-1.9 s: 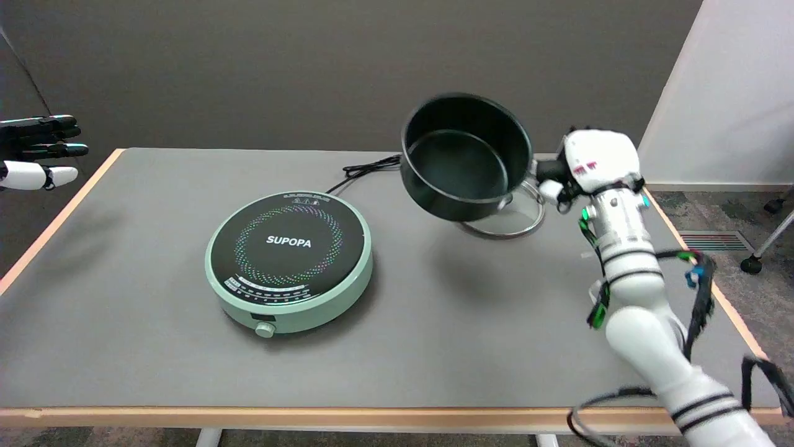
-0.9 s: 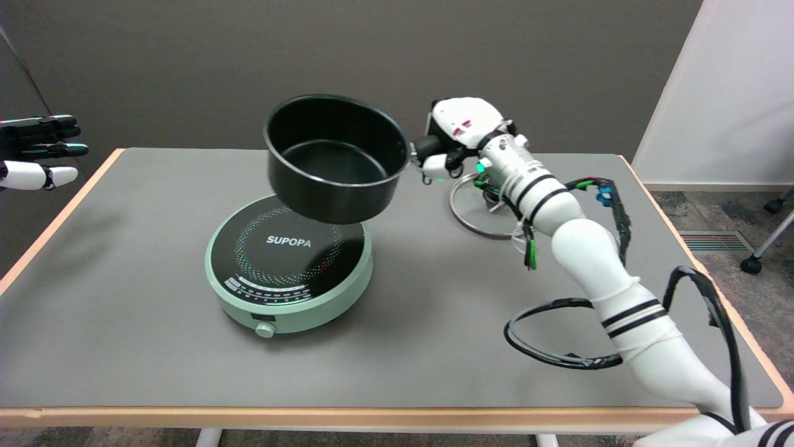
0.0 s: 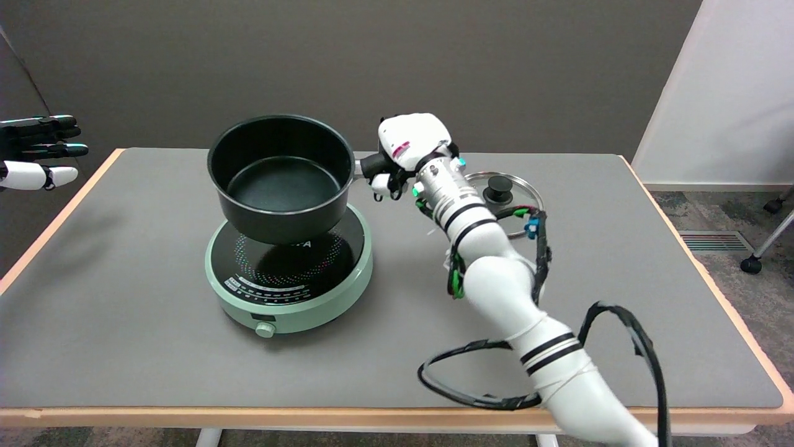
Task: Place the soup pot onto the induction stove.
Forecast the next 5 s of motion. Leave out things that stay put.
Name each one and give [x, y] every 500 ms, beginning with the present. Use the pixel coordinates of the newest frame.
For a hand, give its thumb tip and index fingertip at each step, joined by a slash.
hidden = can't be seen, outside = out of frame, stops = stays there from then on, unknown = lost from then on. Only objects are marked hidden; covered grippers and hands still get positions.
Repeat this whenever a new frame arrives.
black soup pot with handle: [288, 178] [278, 191] [272, 201] [267, 206] [270, 207] [275, 209] [280, 211] [285, 214] [287, 214] [290, 216] [292, 220]
right robot hand: [373, 180]/[385, 164] [363, 197]/[375, 183] [356, 210]/[368, 194] [351, 212]/[363, 196] [355, 213]/[367, 197] [359, 214]/[371, 198] [363, 216]/[375, 200] [367, 217]/[378, 201] [368, 217]/[380, 201] [373, 218]/[383, 202] [377, 221]/[387, 205]

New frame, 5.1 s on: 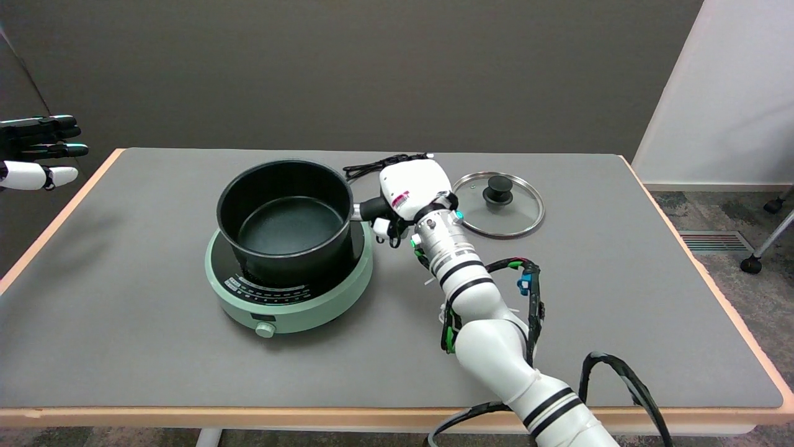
black soup pot with handle: [292, 221] [290, 226] [287, 233] [285, 234] stops
right robot hand: [377, 222]/[387, 206] [375, 227]/[385, 210] [376, 238]/[375, 204] [376, 239]/[372, 192] [374, 234]/[368, 184] [368, 232]/[363, 179] [365, 231]/[366, 176] [366, 228]/[370, 175] [367, 224]/[372, 177] [369, 220]/[375, 179] [369, 217]/[377, 180]

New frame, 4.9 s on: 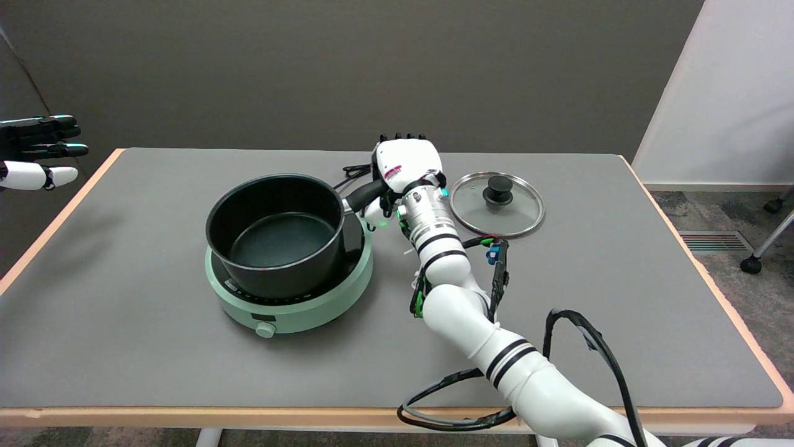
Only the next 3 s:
right robot hand: [370, 217]/[377, 180] [368, 215]/[376, 181] [365, 214]/[375, 182] [362, 218]/[373, 187] [364, 224]/[374, 180] [371, 234]/[377, 141] [378, 243]/[381, 103]

